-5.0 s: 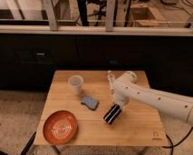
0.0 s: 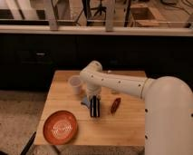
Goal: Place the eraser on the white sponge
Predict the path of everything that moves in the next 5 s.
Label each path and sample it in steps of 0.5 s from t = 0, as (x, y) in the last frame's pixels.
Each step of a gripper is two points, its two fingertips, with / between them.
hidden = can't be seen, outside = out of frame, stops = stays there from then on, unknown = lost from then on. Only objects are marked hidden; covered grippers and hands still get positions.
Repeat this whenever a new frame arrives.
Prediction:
black eraser with white stripes: (95, 106) (96, 107) (96, 107) (97, 107) (98, 107) (98, 108) (99, 108) (100, 108) (100, 108) stops
robot's right gripper: (94, 102)/(93, 102) (94, 102)/(93, 103) (94, 102)/(93, 103) (95, 103)/(93, 103) (95, 103)/(93, 104) (95, 104)/(94, 105) (95, 105)/(94, 105) (96, 105)/(95, 106) (97, 106)/(95, 106) stops

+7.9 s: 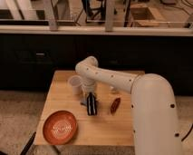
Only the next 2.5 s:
robot's right gripper: (91, 101)/(89, 101) (91, 100)/(90, 100) (90, 99)/(89, 99) (90, 97)/(89, 97) (95, 96)/(83, 99) (99, 97)/(82, 100)

